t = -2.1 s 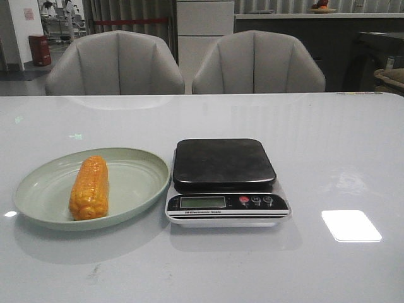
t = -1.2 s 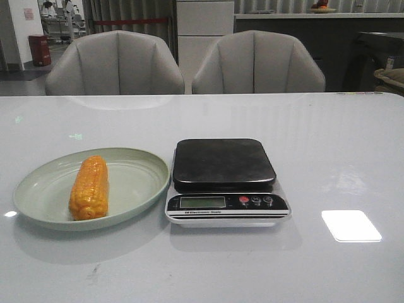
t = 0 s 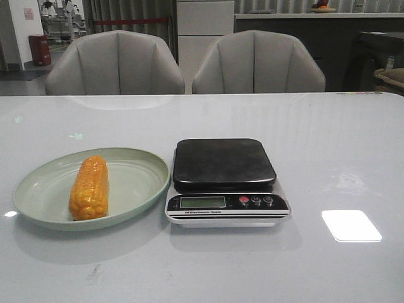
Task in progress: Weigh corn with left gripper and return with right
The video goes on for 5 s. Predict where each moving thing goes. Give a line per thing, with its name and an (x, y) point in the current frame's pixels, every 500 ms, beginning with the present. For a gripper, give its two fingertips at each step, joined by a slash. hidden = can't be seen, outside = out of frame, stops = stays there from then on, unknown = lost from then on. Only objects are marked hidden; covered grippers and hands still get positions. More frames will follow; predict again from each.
orange corn cob: (90, 188) (90, 188) (90, 188) (106, 161) (123, 135) (188, 129) (217, 148) stops
robot's left gripper: outside outside (47, 156)/(99, 154) (76, 204)/(125, 201) (117, 178)/(140, 176) (196, 146)/(221, 145) (215, 176)/(253, 175) (189, 100)/(232, 97) (44, 30)/(92, 21) outside outside

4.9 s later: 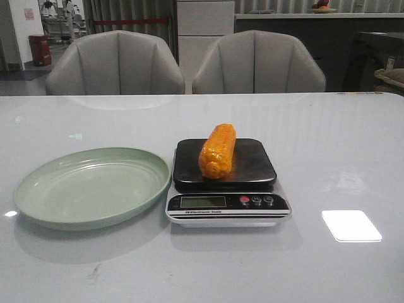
orange corn cob: (218, 151) (218, 151) (217, 151) (217, 151) (217, 151) (217, 151) (217, 151) (216, 151) (191, 148) (116, 150) (98, 189)
robot's right gripper: outside outside outside outside (380, 54)/outside (221, 59)/(273, 71) (182, 118)/(230, 123) (193, 159)/(238, 167) (187, 170)/(221, 176) (82, 181)/(122, 188) (64, 198)/(110, 205)

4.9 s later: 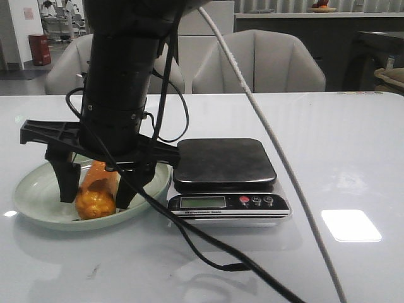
robot's right gripper: (71, 210)/(115, 216) (79, 161)/(126, 163) (145, 93)/(189, 93) (225, 40)/(272, 42) outside outside outside stops

